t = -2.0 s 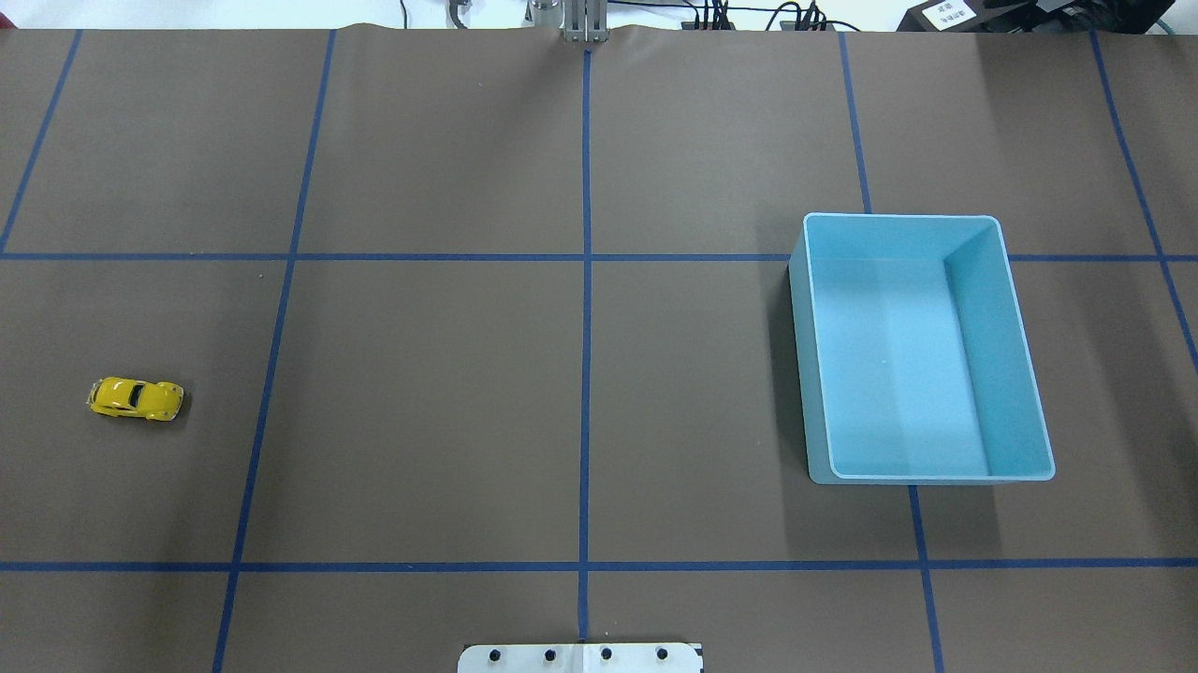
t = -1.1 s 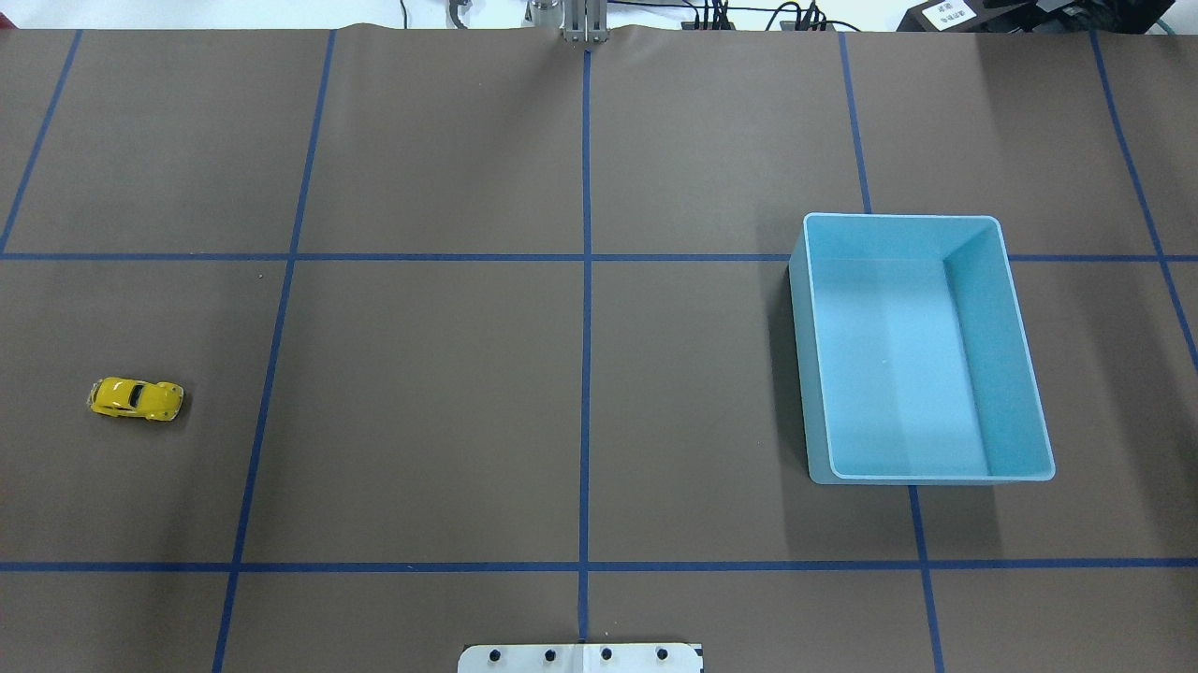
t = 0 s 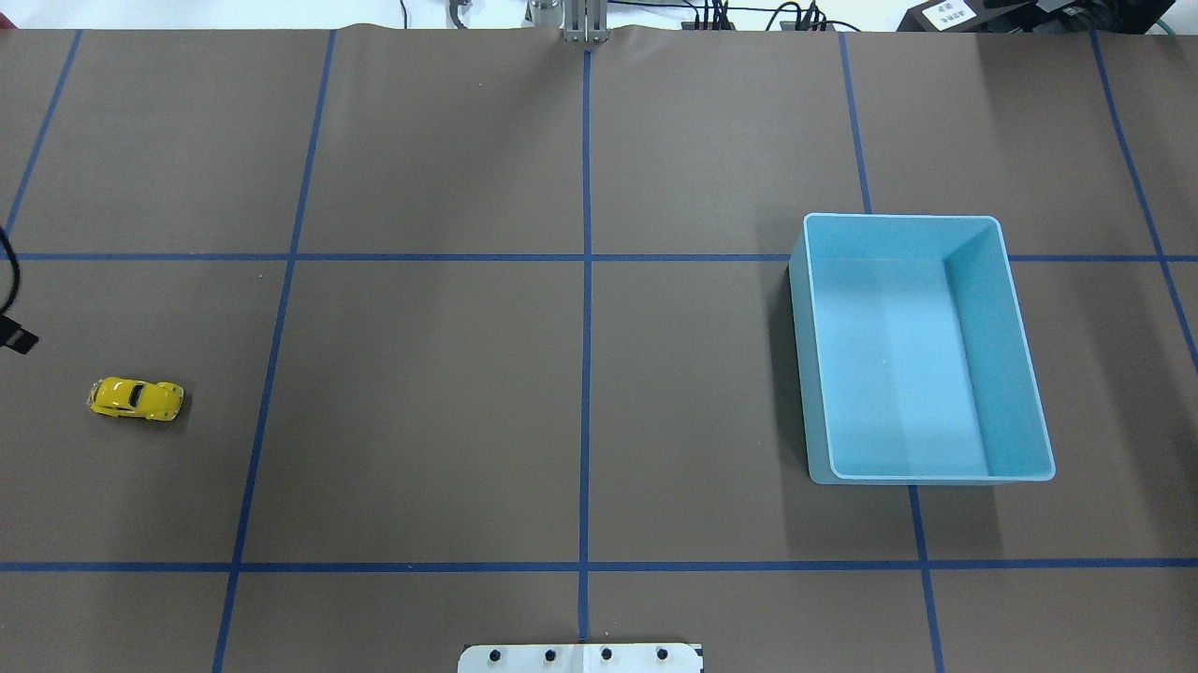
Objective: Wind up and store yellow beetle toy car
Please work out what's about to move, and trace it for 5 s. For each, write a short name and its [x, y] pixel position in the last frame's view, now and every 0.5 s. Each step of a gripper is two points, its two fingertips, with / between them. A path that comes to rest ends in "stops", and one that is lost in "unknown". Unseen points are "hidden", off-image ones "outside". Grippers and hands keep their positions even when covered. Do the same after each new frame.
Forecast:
yellow beetle toy car: [137, 398] [137, 398] [137, 398] [137, 398] [137, 398] [137, 398] [137, 398] [137, 398] [140, 398] [160, 397] [200, 392]
robot's left gripper: outside/[22, 342] [129, 356]/[162, 410] [178, 360]/[179, 432] [155, 350]/[133, 422] [140, 361]/[115, 432] [168, 358]/[144, 423] [164, 363]/[146, 424] [167, 365]/[151, 425] [174, 381]/[161, 425] [190, 385]/[180, 421] [242, 372]/[235, 409]

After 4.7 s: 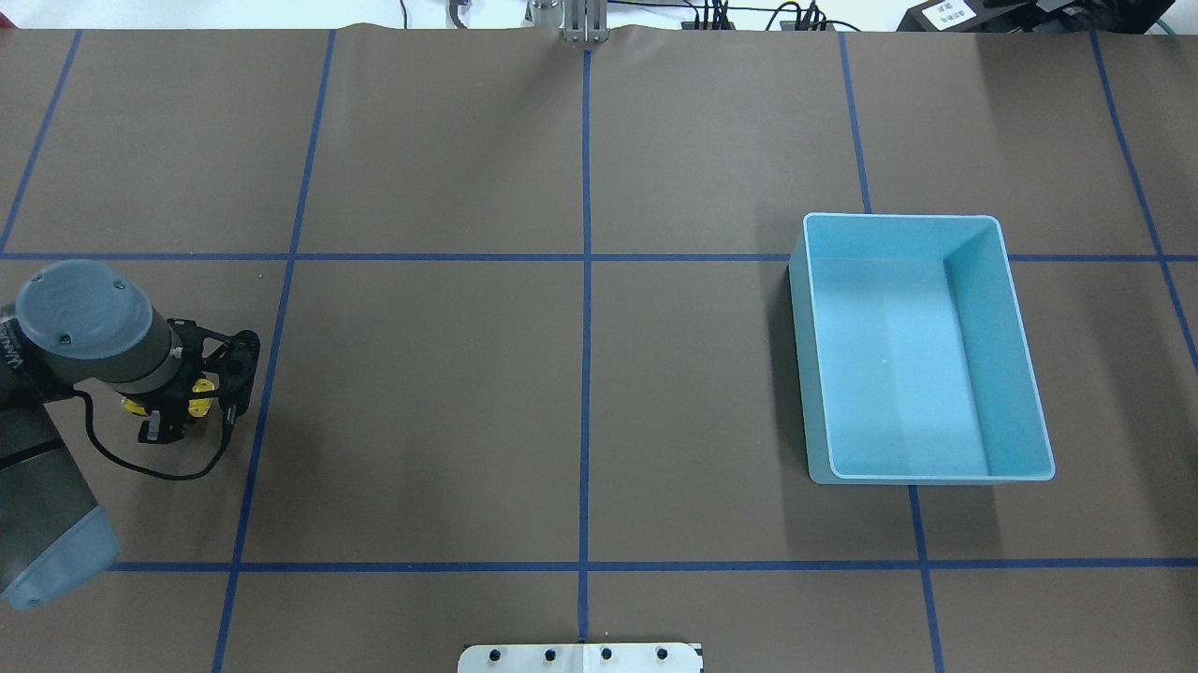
yellow beetle toy car: [168, 396] [215, 390] [262, 384] [301, 380] [296, 381] [291, 382] [283, 384] [274, 386] [259, 390] [247, 392] [236, 393]
robot's left gripper: [202, 383]/[192, 420] [272, 365]/[266, 402] [333, 359]/[328, 396] [332, 363]/[327, 399] [328, 365]/[321, 400] [326, 365]/[318, 401] [320, 367]/[312, 403] [308, 370]/[300, 406] [300, 374]/[292, 410] [288, 378]/[279, 414] [277, 381]/[267, 416]

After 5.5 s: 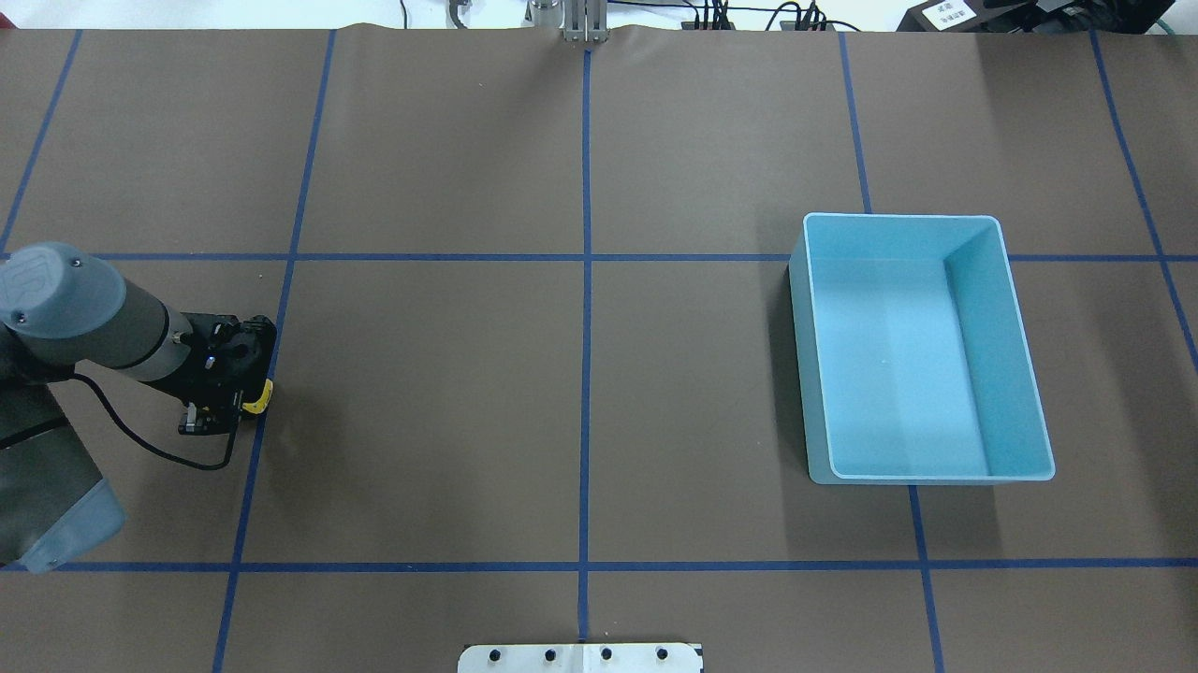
yellow beetle toy car: [227, 393] [217, 393] [207, 393] [189, 396] [170, 398] [162, 397] [287, 416] [442, 441] [600, 466] [690, 481] [693, 482]
robot's left gripper: [265, 380]/[255, 416] [255, 380]/[244, 416] [246, 381]/[235, 417] [229, 385]/[218, 421] [210, 387]/[198, 423] [196, 384]/[184, 421] [176, 347]/[157, 414] [154, 334]/[138, 402] [50, 321]/[53, 386] outside outside

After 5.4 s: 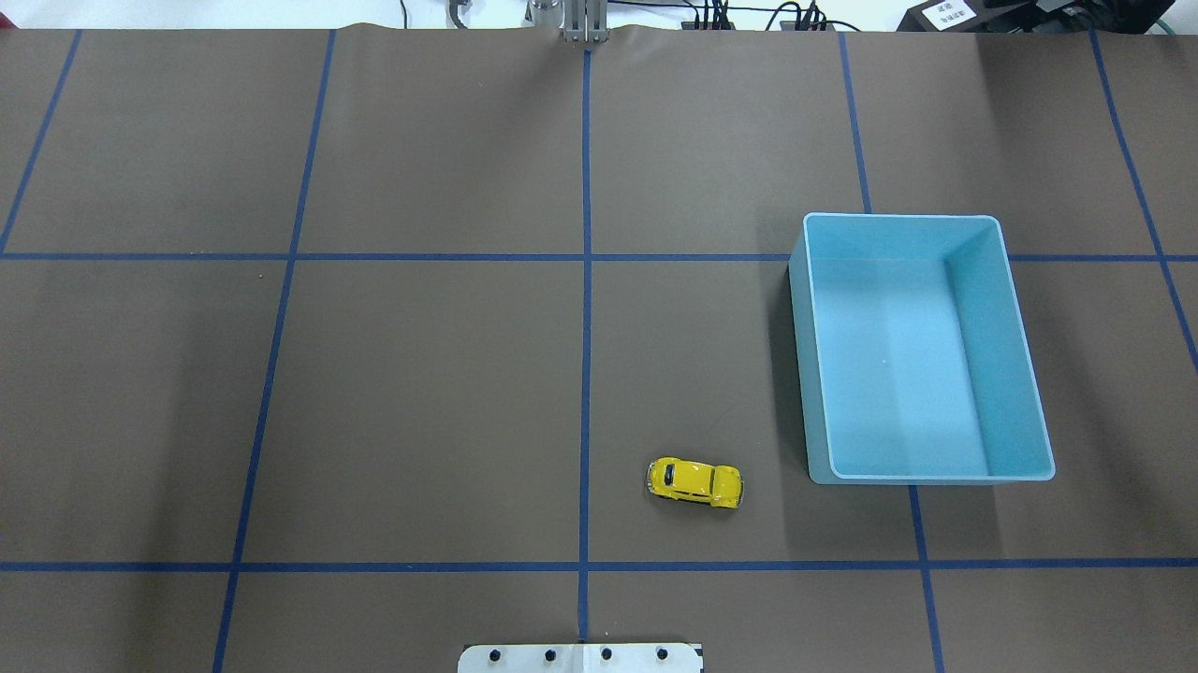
yellow beetle toy car: [694, 482] [694, 482] [694, 482] [694, 482] [694, 482] [694, 482] [694, 482] [694, 482] [694, 482] [691, 481] [697, 424]
robot's right gripper: [1153, 243]/outside [966, 318]/[999, 250] [871, 379]/[884, 298] [783, 446]/[790, 365] [717, 508]/[727, 428] [692, 536]/[701, 459] [692, 531]/[701, 455] [691, 525]/[701, 451] [680, 519]/[690, 450] [673, 503]/[679, 467] [689, 428]/[698, 390]

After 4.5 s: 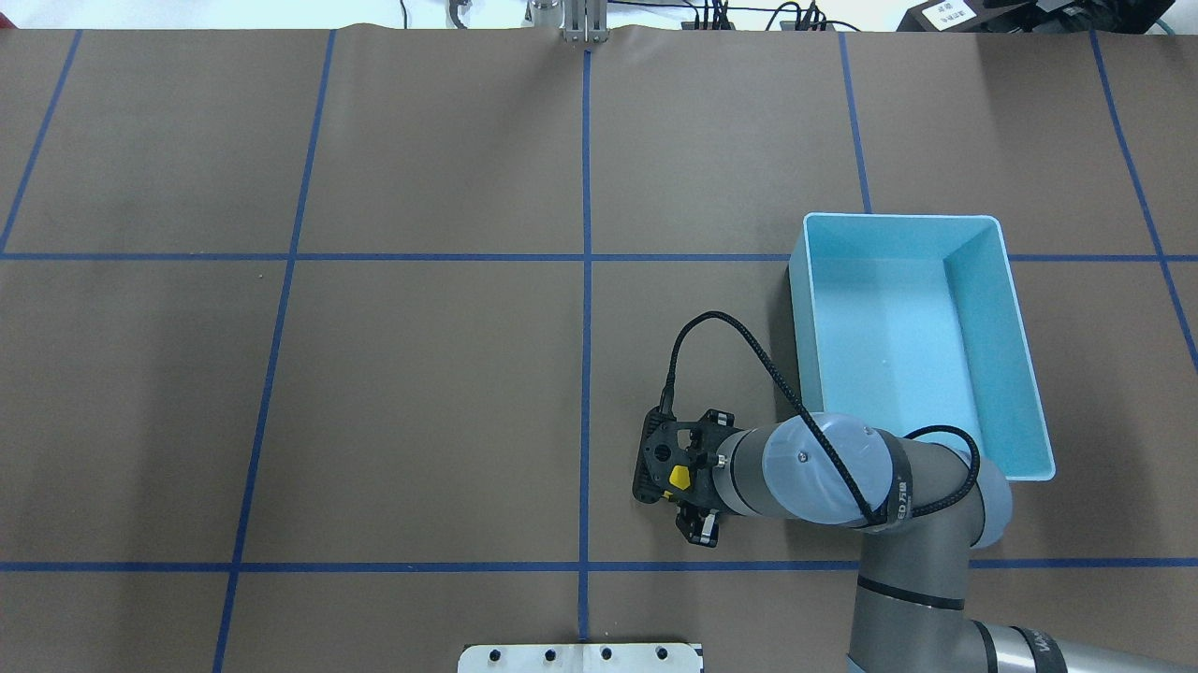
yellow beetle toy car: [691, 480] [698, 421] [810, 359] [901, 335] [894, 353] [886, 371] stops
robot's right gripper: [672, 501]/[678, 465] [693, 422]/[702, 384] [831, 331]/[831, 292] [911, 360]/[905, 324] [899, 376]/[894, 342] [881, 398]/[878, 364] [889, 409]/[882, 339] [964, 352]/[973, 277] [1113, 233]/[1160, 182] outside outside

